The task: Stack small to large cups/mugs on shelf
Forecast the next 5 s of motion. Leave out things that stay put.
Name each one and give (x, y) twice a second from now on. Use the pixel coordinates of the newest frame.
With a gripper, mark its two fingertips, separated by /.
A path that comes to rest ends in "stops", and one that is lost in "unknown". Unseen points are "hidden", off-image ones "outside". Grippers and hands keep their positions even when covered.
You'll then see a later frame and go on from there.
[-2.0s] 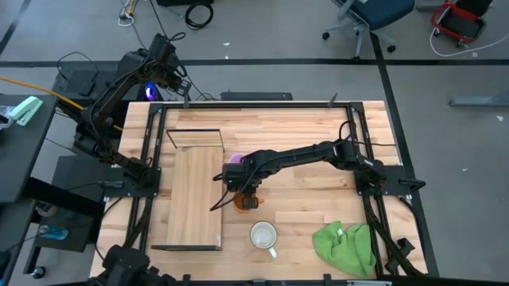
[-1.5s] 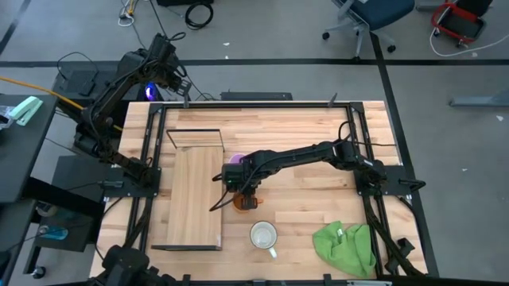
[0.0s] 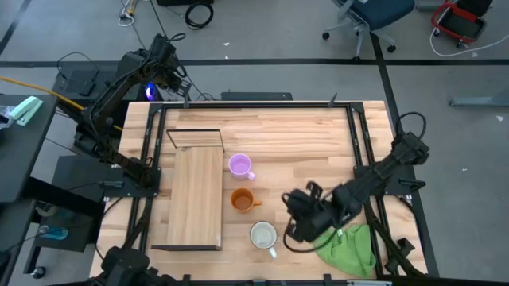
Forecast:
white mug: (263, 236) (263, 236) (263, 236) (254, 239) (245, 241) stops
robot's left gripper: (173, 84)/(177, 86) (173, 84)/(177, 85) (173, 86)/(176, 87) (172, 87)/(176, 88) (172, 88)/(176, 90) (179, 95)/(183, 97) (199, 110)/(201, 113) (226, 141)/(227, 144) (233, 152)/(234, 156) (230, 143)/(232, 147) (234, 150)/(235, 156)
robot's right gripper: (288, 212)/(289, 210) (287, 231)/(287, 230) (277, 233)/(277, 233) (269, 236)/(269, 236) (261, 231)/(261, 231) (271, 223)/(271, 223) (284, 198)/(284, 197) (289, 188)/(290, 187) (298, 182)/(299, 182) (307, 186)/(308, 186) (307, 186)/(307, 185)

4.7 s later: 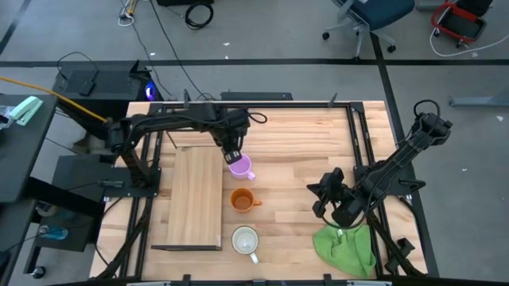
purple mug: (241, 166) (241, 167) (241, 168) (241, 168) (241, 168) (241, 168) (242, 169) (250, 160) (262, 145) (251, 145) (252, 147)
robot's left gripper: (231, 146)/(233, 150) (234, 149)/(236, 156) (236, 147)/(239, 153) (238, 147)/(240, 154) (242, 153)/(242, 161) (241, 154)/(241, 161) (243, 155)/(242, 160) (247, 154)/(247, 154) (253, 132)/(254, 133) (240, 134)/(240, 134) (241, 138)/(241, 138)
robot's right gripper: (307, 186)/(308, 186) (307, 186)/(307, 185) (307, 186)/(307, 185) (306, 185)/(306, 185) (306, 185)/(306, 185) (306, 185)/(306, 185) (306, 185)/(306, 185) (306, 185)/(306, 185) (306, 185)/(306, 185) (308, 183)/(309, 183) (326, 174)/(326, 174)

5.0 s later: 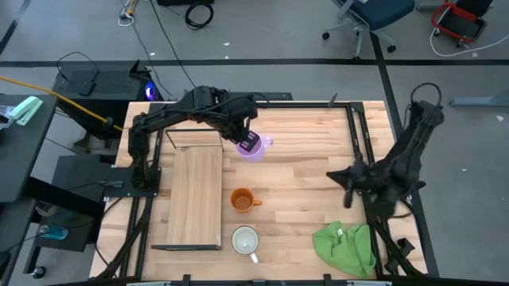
purple mug: (252, 147) (252, 150) (253, 153) (236, 157) (207, 160) (195, 161) stops
robot's left gripper: (241, 138)/(241, 138) (241, 143)/(241, 143) (241, 145)/(241, 145) (228, 158)/(228, 158) (193, 156)/(193, 156) (188, 151)/(188, 151) stops
robot's right gripper: (326, 174)/(326, 174) (339, 180)/(339, 179) (343, 197)/(343, 197) stops

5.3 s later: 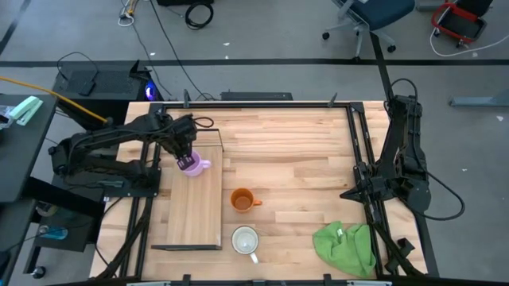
robot's left gripper: (186, 153)/(186, 153) (186, 154)/(187, 156) (186, 155)/(188, 157) (183, 152)/(186, 155) (175, 160)/(178, 161) (176, 172)/(177, 173) (178, 172)/(179, 172) (178, 169)/(179, 169) (178, 167)/(179, 167) (214, 159)/(214, 159) (227, 172)/(227, 172)

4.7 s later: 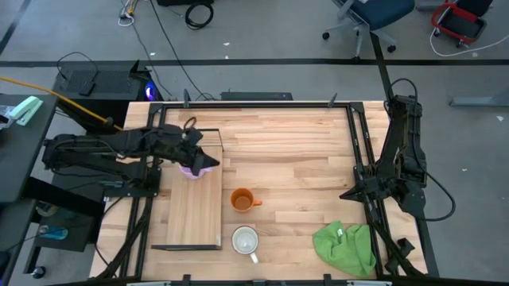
robot's left gripper: (220, 163)/(220, 164) (230, 173)/(230, 173) (236, 173)/(236, 173) (240, 186)/(240, 186) (239, 189)/(240, 190) (237, 190)/(240, 193) (236, 188)/(239, 192) (235, 188)/(239, 191) (234, 191)/(239, 193) (228, 190)/(233, 191) (232, 198)/(237, 198)
robot's right gripper: (340, 198)/(340, 197) (340, 198)/(340, 197) (340, 197)/(339, 196) (340, 198)/(340, 197) (340, 199)/(340, 198) (340, 199)/(340, 198) (340, 199)/(340, 198) (340, 199)/(340, 198) (341, 202)/(341, 201) (342, 204)/(342, 203) (344, 207)/(344, 206)

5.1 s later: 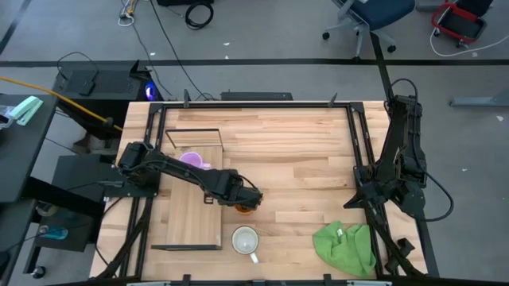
orange mug: (246, 203) (250, 202) (250, 202) (249, 202) (249, 203) (250, 202) (252, 201) (259, 202) (261, 200) (243, 195) (221, 192)
robot's left gripper: (233, 199)/(239, 199) (237, 204)/(242, 203) (240, 210)/(245, 208) (240, 208)/(244, 206) (237, 210)/(240, 208) (239, 207)/(242, 206) (241, 206)/(243, 205) (247, 204)/(248, 204) (249, 195)/(250, 195) (233, 196)/(234, 196) (207, 195)/(208, 195)

